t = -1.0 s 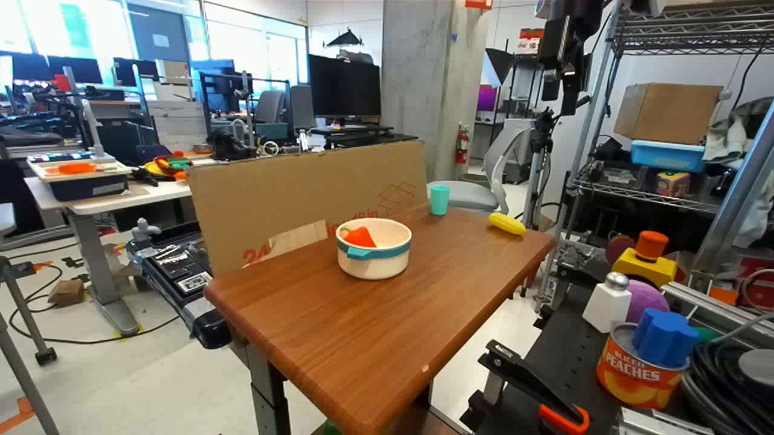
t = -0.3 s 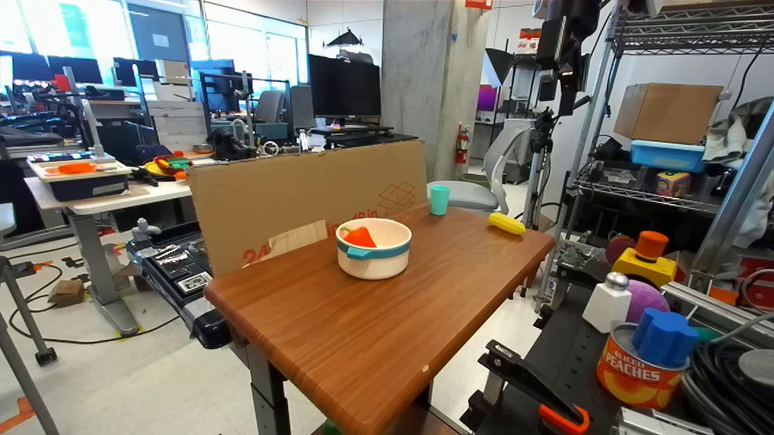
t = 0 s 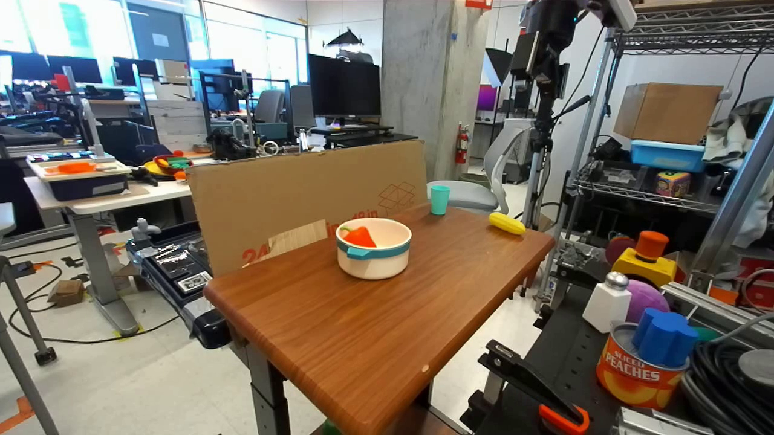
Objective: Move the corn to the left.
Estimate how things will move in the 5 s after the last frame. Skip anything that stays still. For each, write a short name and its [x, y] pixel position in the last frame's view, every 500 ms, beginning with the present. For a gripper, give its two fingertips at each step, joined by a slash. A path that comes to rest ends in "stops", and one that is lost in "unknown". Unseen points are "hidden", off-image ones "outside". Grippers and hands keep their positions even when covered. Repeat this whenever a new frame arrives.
yellow toy corn: [507, 224] [507, 224] [507, 224] [507, 224] [507, 224] [499, 226] [486, 229] [478, 236] [476, 246] stops
gripper: [542, 122]/[522, 111] [514, 167]/[490, 166] [507, 195]/[482, 201] [513, 210]/[488, 220] [508, 223]/[488, 232] [503, 225]/[493, 229] [484, 223]/[475, 227] [473, 248]/[465, 254] [472, 249]/[462, 256] [475, 239]/[458, 255] [505, 209]/[494, 225]

